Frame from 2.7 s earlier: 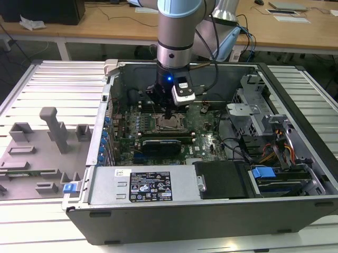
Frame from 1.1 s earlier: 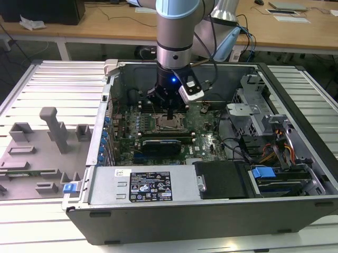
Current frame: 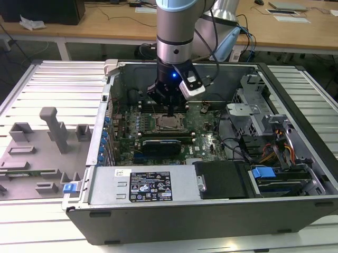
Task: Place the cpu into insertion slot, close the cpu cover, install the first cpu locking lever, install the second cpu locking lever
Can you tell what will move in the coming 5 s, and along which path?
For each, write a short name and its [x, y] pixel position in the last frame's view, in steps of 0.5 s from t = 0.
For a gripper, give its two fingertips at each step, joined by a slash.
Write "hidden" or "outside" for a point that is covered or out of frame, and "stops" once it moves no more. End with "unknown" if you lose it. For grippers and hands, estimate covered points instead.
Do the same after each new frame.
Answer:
gripper: [171, 115]/[170, 115] [171, 114]/[171, 114] [171, 114]/[171, 114] [171, 114]/[171, 114] [171, 114]/[171, 114] [171, 114]/[171, 114] [167, 114]/[167, 114] [159, 114]/[158, 114] [157, 113]/[156, 113] [157, 110]/[156, 110] [156, 108]/[156, 108]

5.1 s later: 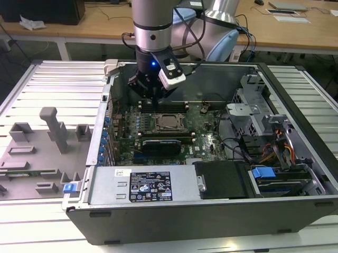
gripper: [156, 108]/[156, 108] [154, 108]/[153, 108] [150, 108]/[150, 108] [148, 108]/[148, 108] [147, 104]/[147, 104] [145, 102]/[145, 102] [145, 102]/[145, 102] [145, 100]/[145, 100] [145, 99]/[145, 99] [146, 99]/[146, 99] [151, 99]/[150, 99]

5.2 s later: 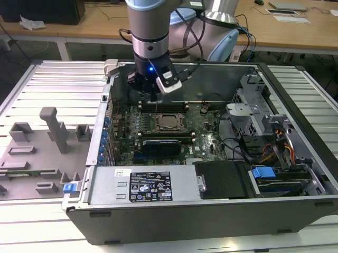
metal CPU locking lever: [156, 107] [162, 108] [164, 108] stops
gripper: [153, 99]/[153, 99] [160, 100]/[160, 100] [163, 100]/[162, 100] [168, 100]/[168, 100] [169, 100]/[169, 100] [170, 101]/[170, 101] [170, 102]/[170, 102] [170, 102]/[170, 102] [170, 103]/[170, 103] stops

